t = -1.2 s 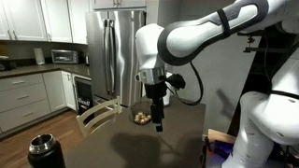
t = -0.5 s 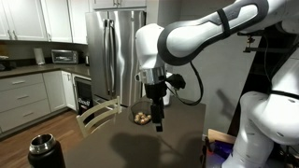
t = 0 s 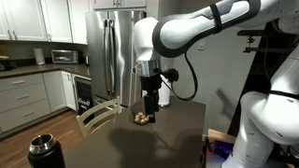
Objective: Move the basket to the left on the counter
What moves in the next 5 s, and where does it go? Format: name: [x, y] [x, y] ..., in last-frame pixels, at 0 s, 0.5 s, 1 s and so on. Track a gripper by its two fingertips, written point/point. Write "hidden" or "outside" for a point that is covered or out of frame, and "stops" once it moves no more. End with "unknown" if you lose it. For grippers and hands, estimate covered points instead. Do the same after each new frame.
black wire basket with food: [143, 113] [143, 113] [143, 113] [143, 113] [143, 113] [143, 113] [143, 113] [143, 113] [143, 114] [141, 115] [140, 119]
gripper: [157, 112]/[153, 122] [146, 98]/[139, 106] [143, 95]/[135, 100] [141, 99]/[133, 104] [138, 101]/[130, 106] [138, 103]/[130, 108] [136, 107]/[128, 112] [136, 115]/[128, 119] [136, 117]/[131, 120] [134, 118]/[134, 119] [134, 121]/[133, 122]

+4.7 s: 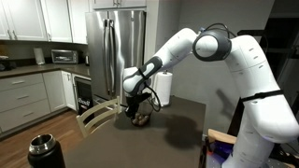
black wire basket with food: [141, 115] [139, 122] [136, 129] [133, 142] [129, 153] [126, 160] [126, 158] stops
gripper: [134, 119]/[133, 119] [133, 125]/[132, 125] [133, 136]/[132, 136] [131, 152]/[131, 153] [128, 166]/outside outside outside [125, 160]/outside [121, 150]/outside [119, 124]/[114, 142] [122, 104]/[116, 117]

